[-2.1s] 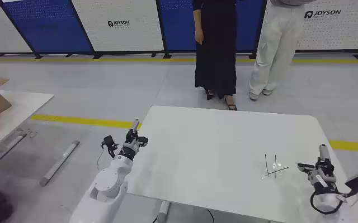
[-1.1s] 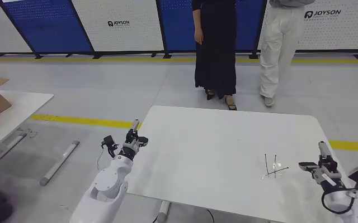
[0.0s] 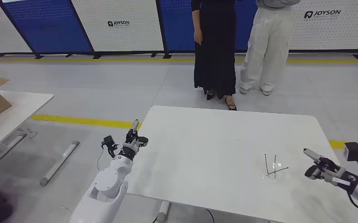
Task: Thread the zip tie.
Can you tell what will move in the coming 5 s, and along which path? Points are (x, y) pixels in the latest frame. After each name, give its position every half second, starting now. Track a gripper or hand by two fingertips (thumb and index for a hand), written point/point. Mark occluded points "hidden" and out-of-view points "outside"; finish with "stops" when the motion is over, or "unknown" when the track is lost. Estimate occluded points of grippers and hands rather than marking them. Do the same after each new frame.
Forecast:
black zip tie: (278, 171) (278, 171) (278, 171) (278, 171) (278, 171) (278, 171) (278, 171) (280, 170) (280, 167) (267, 159) (253, 153)
robot's right gripper: (304, 150)/(306, 170) (296, 152)/(302, 173) (286, 152)/(296, 172) (282, 152)/(293, 172) (283, 157)/(289, 169) (283, 161)/(287, 168) (285, 165)/(285, 166) (288, 164)/(289, 164) (292, 162)/(292, 162) (278, 153)/(278, 153) (263, 148)/(263, 148)

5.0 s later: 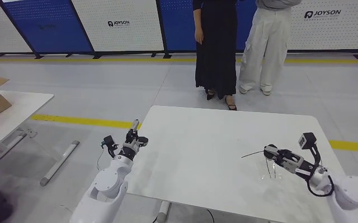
black zip tie: (253, 153) (243, 148) (241, 147) (235, 145) (229, 144) (224, 147) (221, 149) stops
robot's left gripper: (144, 138)/(137, 119) (144, 138)/(137, 119) (171, 147)/(176, 133) (173, 148)/(181, 135) (196, 157)/(207, 150) (209, 160)/(221, 155) (214, 159)/(226, 152) (215, 153)/(226, 145) (218, 151)/(227, 144) (223, 148)/(223, 148) (221, 150)/(226, 146)
robot's right gripper: (263, 148)/(263, 148) (252, 143)/(252, 143) (252, 143)/(252, 143) (249, 142)/(249, 142) (238, 142)/(238, 142) (233, 145)/(233, 145) (231, 146)/(231, 146) stops

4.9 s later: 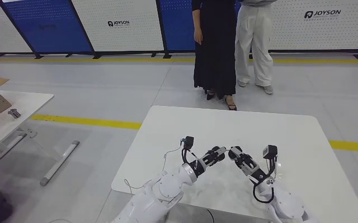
robot's right gripper: (230, 147)/(230, 147) (230, 147)/(230, 147) (230, 147)/(230, 147) (243, 146)/(237, 157) (245, 147)/(241, 158) (246, 150)/(247, 159) (261, 151)/(271, 160) (260, 151)/(276, 158) (263, 157)/(290, 158) (262, 161)/(287, 158) (259, 161)/(285, 159)

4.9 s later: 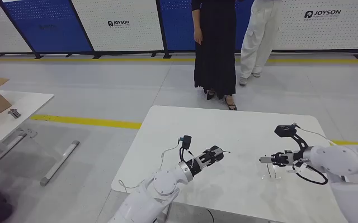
black zip tie: (268, 167) (268, 167) (268, 167) (268, 167) (268, 167) (268, 167) (268, 167) (267, 166) (268, 164) (270, 160) (270, 150)
robot's right gripper: (259, 161)/(285, 158) (252, 165)/(276, 162) (256, 163)/(280, 162) (262, 163)/(275, 163) (262, 162)/(274, 163) (261, 164)/(271, 164) (261, 166)/(268, 166) (264, 166)/(265, 166) (266, 163)/(266, 163) (270, 158)/(270, 158) (267, 142)/(267, 142)

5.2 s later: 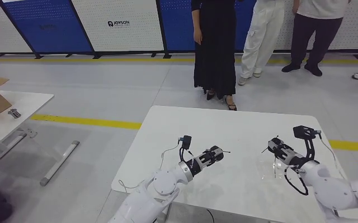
black zip tie: (270, 145) (268, 143) (264, 140) (260, 140) (251, 141) (243, 142) stops
hand on the right: outside outside outside outside outside (347, 1)/(338, 6) outside outside outside (357, 27)/(352, 33) outside
robot's right gripper: (268, 142)/(268, 142) (267, 142)/(268, 142) (261, 137)/(261, 137) (256, 136)/(256, 136) (254, 137)/(254, 137) (242, 138)/(242, 138) stops

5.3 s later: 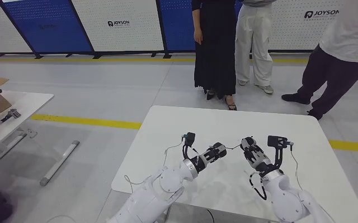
hand on the right: outside (356, 28)/(347, 32) (354, 27)/(344, 30) (351, 26)/(340, 29) stops
robot's right gripper: (241, 139)/(242, 139) (240, 140)/(240, 140) (238, 140)/(238, 140) (238, 141)/(239, 141) (241, 140)/(241, 140) (237, 140)/(243, 141) (235, 142)/(239, 142) (236, 143)/(236, 143) stops

